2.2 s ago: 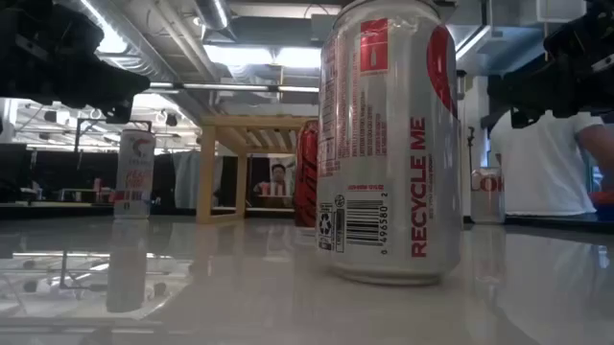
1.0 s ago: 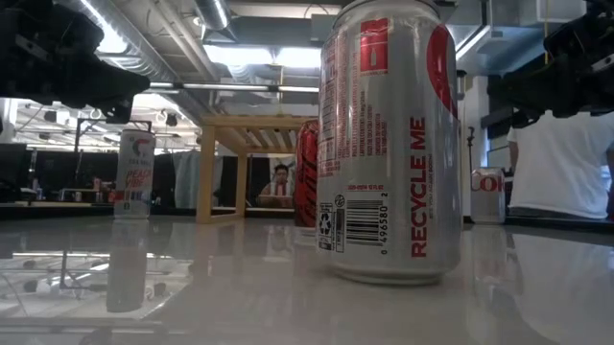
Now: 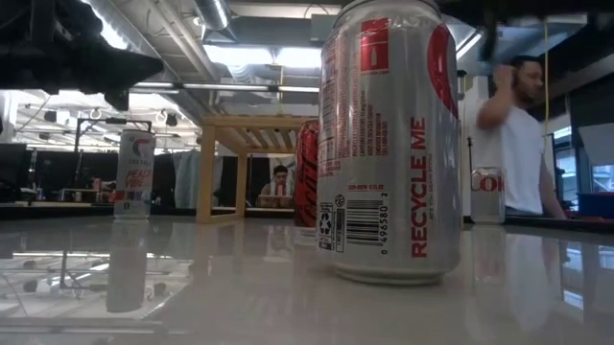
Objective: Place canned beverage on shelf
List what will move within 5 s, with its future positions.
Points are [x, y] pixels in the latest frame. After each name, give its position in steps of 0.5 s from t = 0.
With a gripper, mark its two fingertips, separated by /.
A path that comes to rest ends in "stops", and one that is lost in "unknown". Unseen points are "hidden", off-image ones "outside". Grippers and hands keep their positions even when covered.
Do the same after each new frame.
red Coca-Cola can: [324, 177] [324, 177] [324, 177] [324, 177] [324, 177] [323, 177] [320, 155] [321, 59] hidden hidden hidden
robot's left gripper: [163, 65]/[163, 65] [161, 43]/[161, 43] [162, 45]/[162, 45] [162, 48]/[162, 48] stops
robot's right gripper: [422, 4]/[422, 4] outside outside/[292, 30] [298, 49]/[311, 83] [306, 103]/[316, 124] [313, 136]/[323, 149] [313, 124]/[321, 136] [301, 4]/[307, 29] [359, 22]/[362, 35] [389, 50]/[392, 59] [397, 71]/[399, 80]

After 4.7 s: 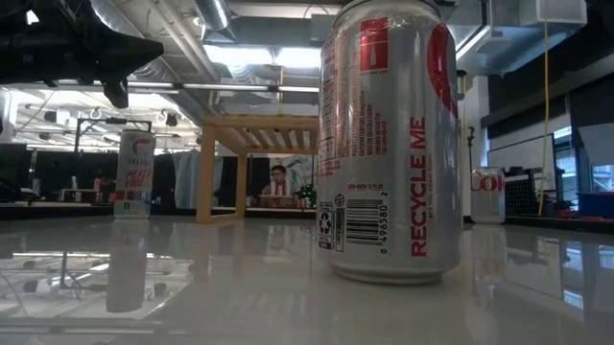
robot's left gripper: [163, 50]/[163, 50] [164, 51]/[164, 51] [165, 54]/[165, 54] [167, 55]/[167, 55] [167, 62]/[167, 59] [168, 3]/outside outside outside outside outside outside
robot's right gripper: [393, 54]/[396, 63] [396, 77]/[397, 86] [396, 80]/[397, 90] [389, 37]/[395, 52] outside outside outside outside outside outside outside

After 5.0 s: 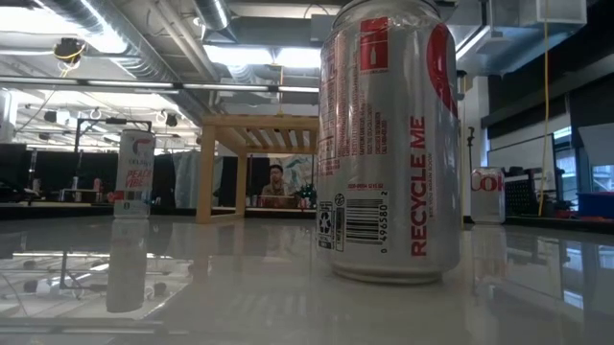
red Coca-Cola can: hidden hidden hidden hidden hidden hidden hidden hidden [139, 73] [150, 115] [158, 155]
robot's left gripper: outside outside outside outside outside outside outside outside [55, 28]/outside [181, 106]/[129, 87] [185, 143]/[127, 128]

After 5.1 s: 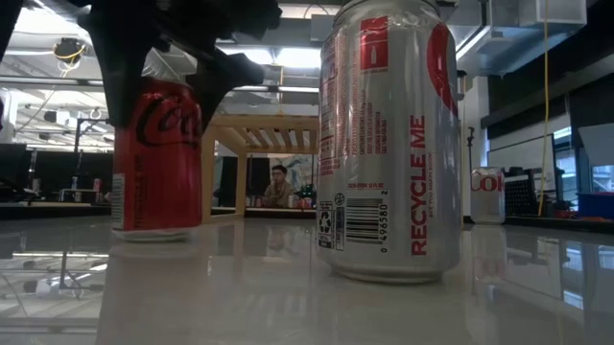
red Coca-Cola can: [158, 159] [167, 161] [167, 161] [167, 161] [167, 161] [167, 161] [167, 161] [185, 131] [261, 19] hidden hidden
robot's left gripper: [189, 143]/[131, 128] [197, 144]/[128, 126] [183, 15]/outside [106, 53]/outside [115, 141]/[87, 108] [127, 161]/[98, 147] [133, 155]/[93, 139] [102, 147]/[35, 111] [89, 77]/[23, 1] [87, 74]/outside [92, 71]/outside
robot's right gripper: outside outside outside outside/[318, 17] [242, 122]/[281, 138] [193, 150]/[237, 166] [122, 169]/[183, 182] [142, 156]/[187, 162] outside/[296, 24] [382, 43]/[415, 49] [393, 64]/[424, 62]

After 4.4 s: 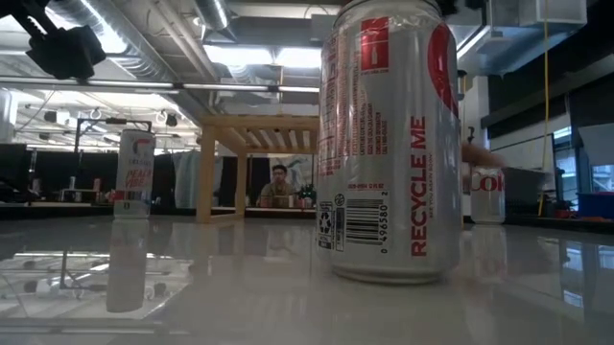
robot's left gripper: [87, 76]/outside [92, 72]/outside [92, 71]/outside [93, 72]/outside [99, 74]/outside [100, 74]/outside [102, 71]/outside [110, 37]/outside [120, 20]/outside [121, 64]/outside [159, 109]/outside
robot's right gripper: [365, 33]/[397, 43] [391, 63]/[422, 63] [410, 61]/[440, 59] [406, 80]/[435, 88] [400, 94]/[428, 97] [390, 95]/[429, 99] [394, 52]/[427, 57] outside outside outside/[548, 107] [495, 149]/[450, 169]

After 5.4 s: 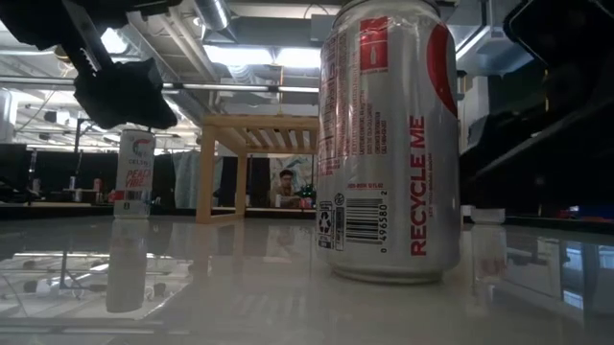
silver Diet Coke can: [389, 140] [379, 142] [378, 139] [337, 52] [320, 29] [326, 67] [331, 85] [335, 86] [334, 86] [335, 82] [347, 84]
robot's left gripper: [170, 124]/[126, 19] [178, 123]/[140, 20] [165, 103]/outside outside outside outside outside outside outside outside outside
robot's right gripper: [460, 193]/[412, 197] [339, 165]/[325, 176] [323, 179]/[325, 179] outside/[308, 21] [294, 45]/[327, 55] [309, 89]/[339, 94] [322, 110]/[350, 113] [320, 112]/[352, 115] [312, 94]/[345, 97] [317, 68]/[346, 68] [330, 81]/[359, 79]

